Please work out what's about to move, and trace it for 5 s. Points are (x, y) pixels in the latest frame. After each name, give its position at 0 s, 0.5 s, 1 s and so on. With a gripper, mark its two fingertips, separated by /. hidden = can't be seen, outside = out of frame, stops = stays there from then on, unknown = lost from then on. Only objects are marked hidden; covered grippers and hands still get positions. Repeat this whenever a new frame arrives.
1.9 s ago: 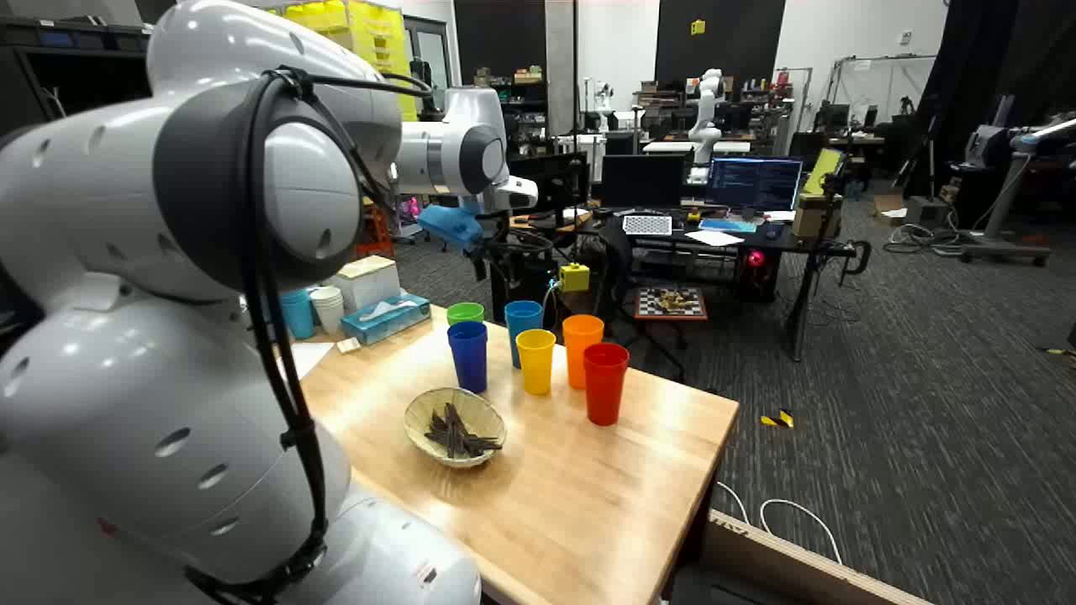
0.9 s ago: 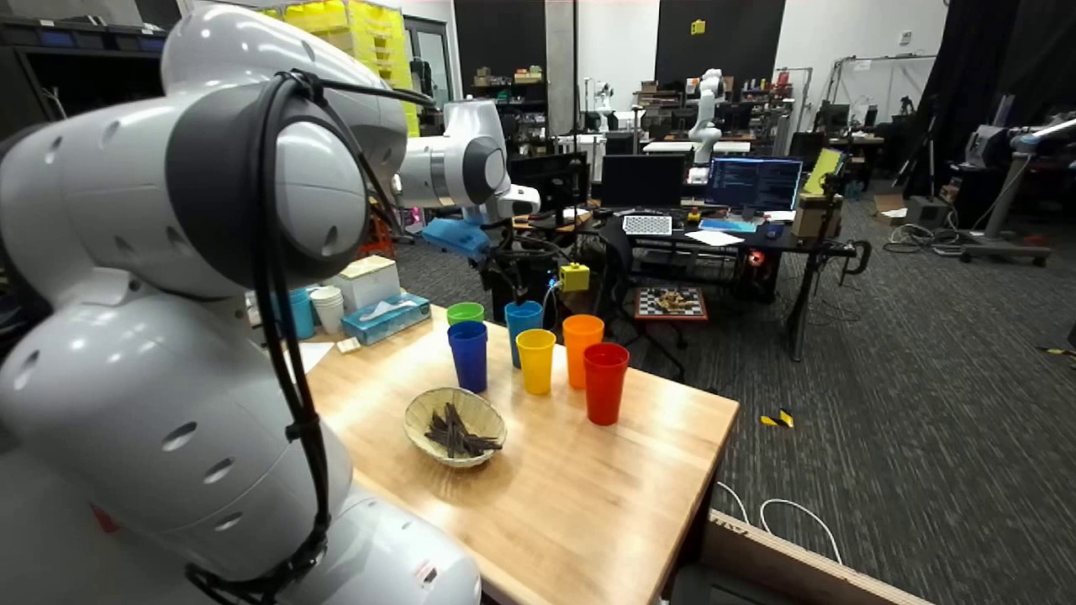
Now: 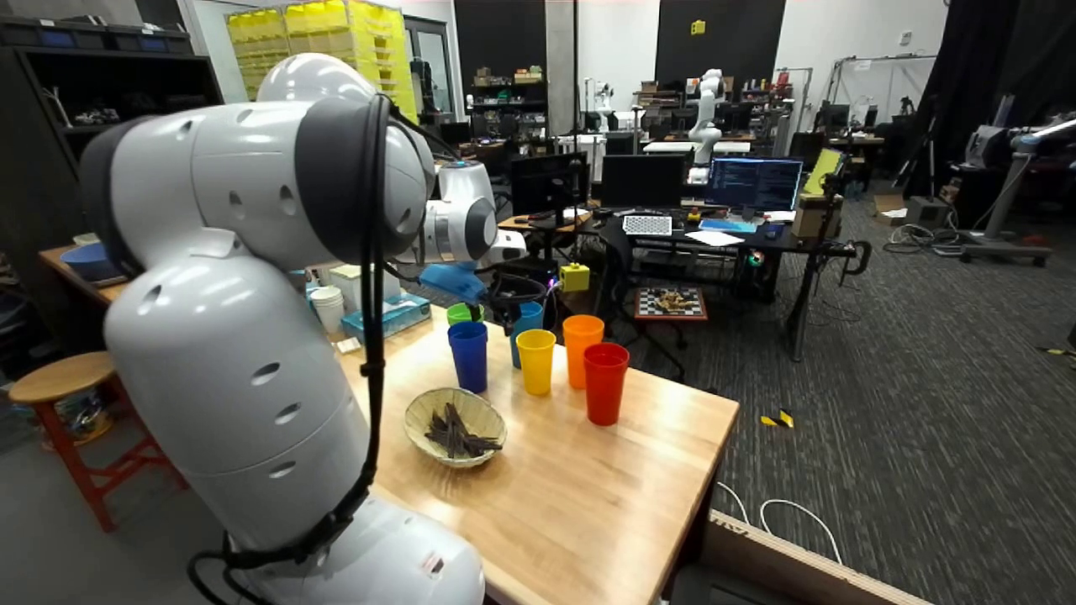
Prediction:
dark blue cup: (469, 356) (469, 356) (470, 356) (475, 351) (481, 330) (493, 305) (544, 274) (586, 269) (602, 281) (607, 295) (606, 308)
gripper: (508, 334)/(478, 321) (505, 347)/(475, 335) (496, 348)/(483, 343) (489, 346)/(487, 345) (494, 336)/(492, 336) (508, 292)/(506, 291) (562, 255)/(559, 255) (608, 257)/(605, 256) (623, 268)/(621, 267) (628, 287)/(625, 286) (626, 297)/(623, 296)

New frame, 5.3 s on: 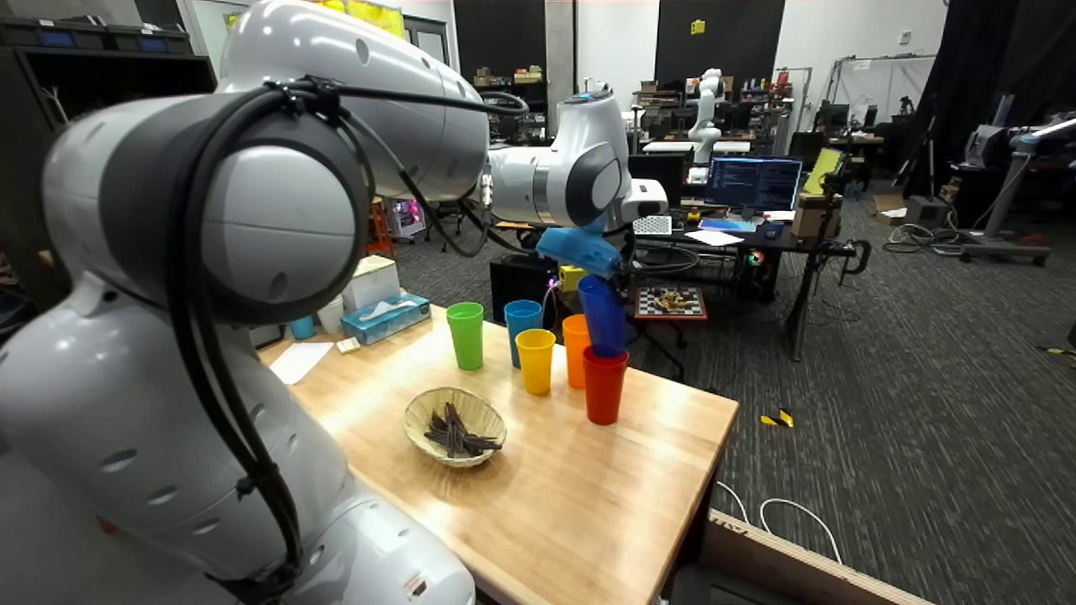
dark blue cup: (604, 314) (602, 320) (609, 363) stops
gripper: (623, 304)/(621, 303) (623, 309)/(621, 308) (629, 316)/(611, 309) (626, 314)/(589, 301) (596, 305)/(556, 295) (585, 297)/(545, 290) (586, 298)/(546, 291) (576, 307)/(535, 301) (579, 299)/(538, 294) (594, 298)/(554, 292) (608, 304)/(568, 298)

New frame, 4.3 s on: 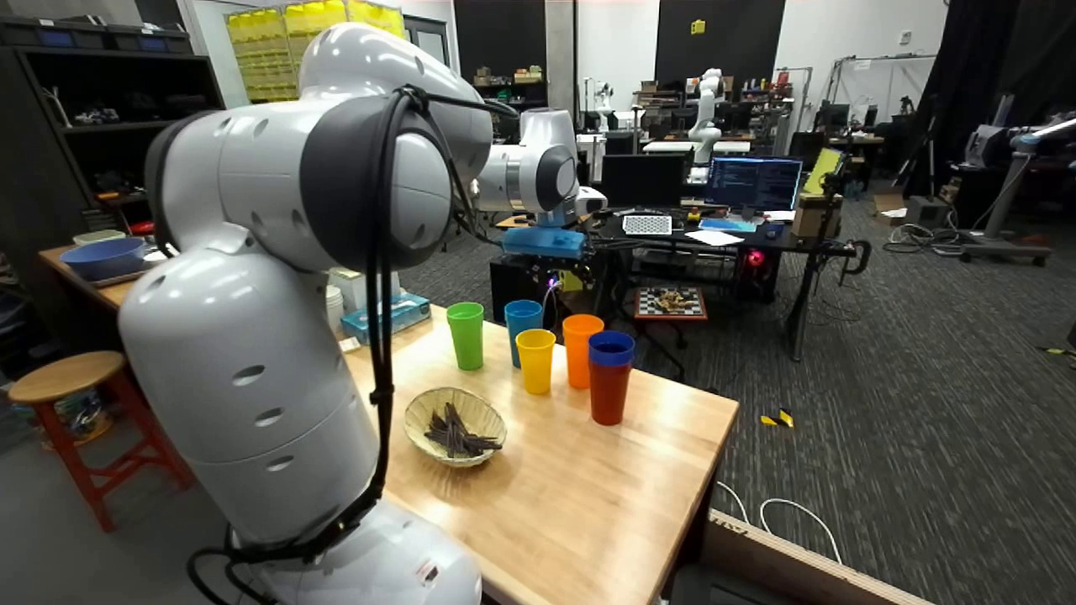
orange cup: (582, 350) (582, 350) (582, 350) (582, 350) (582, 350) (582, 350) (582, 351) (581, 347) (580, 333) (578, 298) (571, 276)
gripper: (586, 298)/(546, 293) (602, 299)/(562, 293) (611, 308)/(571, 301) (616, 306)/(576, 299) (624, 327)/(584, 319) (620, 333)/(582, 325) (610, 335)/(591, 331) (604, 334)/(603, 334) (602, 324)/(600, 324) (601, 280)/(600, 280) (592, 248)/(591, 248)

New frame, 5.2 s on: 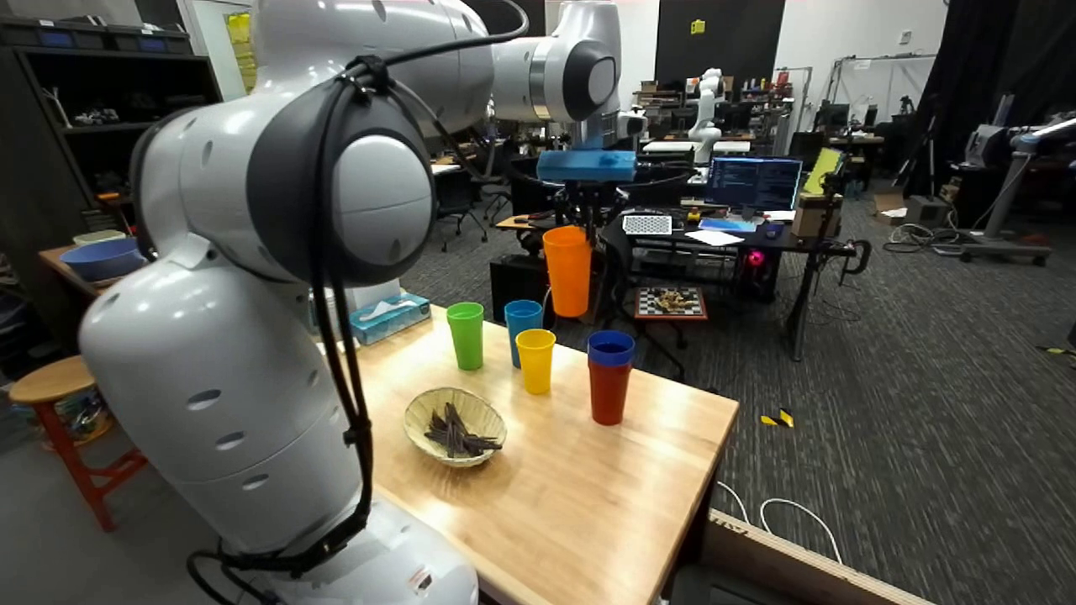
orange cup: (568, 271) (583, 292) (594, 305) (600, 299) (608, 299) (612, 306) (611, 314) (611, 335) (612, 358) stops
gripper: (593, 246)/(591, 246) (611, 273)/(609, 273) (621, 284)/(619, 284) (625, 274)/(623, 274) (635, 278)/(634, 278) (639, 287)/(637, 287) (638, 293)/(636, 292) (637, 304)/(635, 303) (642, 315)/(622, 311) (637, 313)/(595, 305) (600, 313)/(556, 312)

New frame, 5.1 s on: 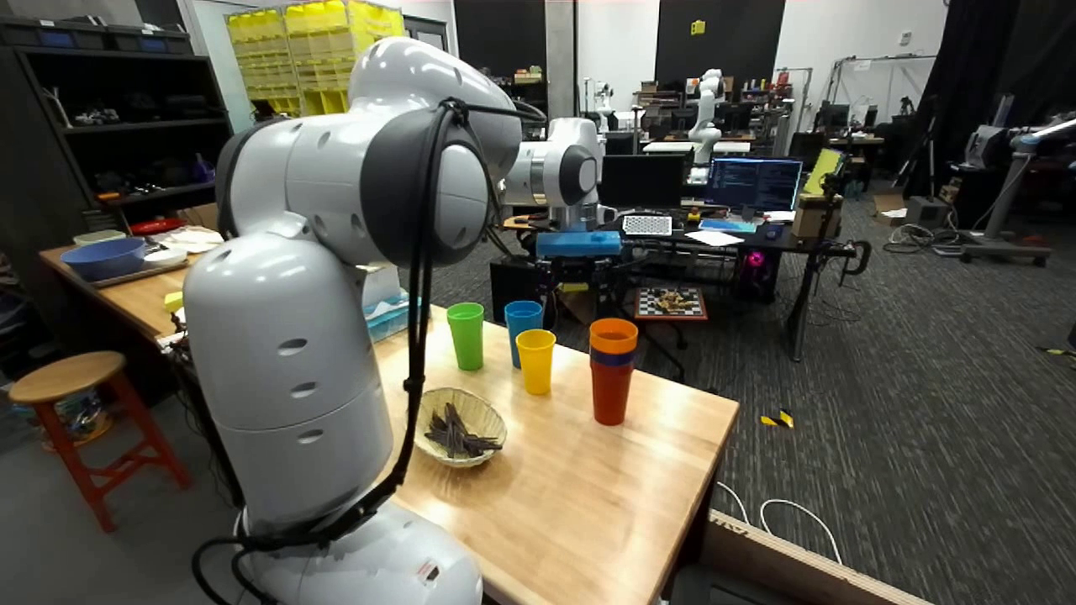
gripper: (596, 313)/(552, 313) (576, 313)/(534, 317) (575, 314)/(533, 318) (575, 311)/(535, 313) (562, 309)/(524, 312) (553, 302)/(517, 307) (556, 303)/(521, 308) (559, 303)/(525, 309) (553, 303)/(537, 306) (544, 305)/(543, 305) (538, 307)/(537, 307)

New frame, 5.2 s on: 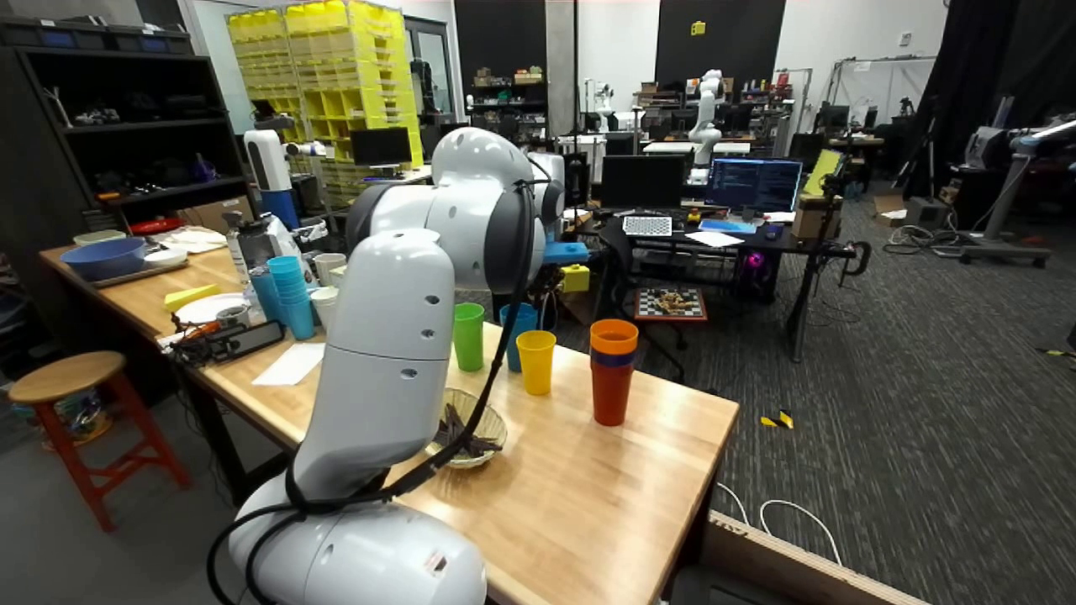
light blue cup: (519, 336) (516, 338) (516, 338) (516, 338) (516, 338) (516, 338) (512, 339) (510, 336) (513, 315) (525, 283) (542, 255)
gripper: (535, 307)/(535, 307) (532, 309)/(531, 309) (540, 310)/(522, 311) (547, 307)/(513, 309) (547, 312)/(513, 314) (542, 316)/(518, 317) (531, 322)/(527, 323) (530, 321)/(529, 321) (532, 297)/(531, 297) (539, 256)/(538, 256) (564, 233)/(562, 234)

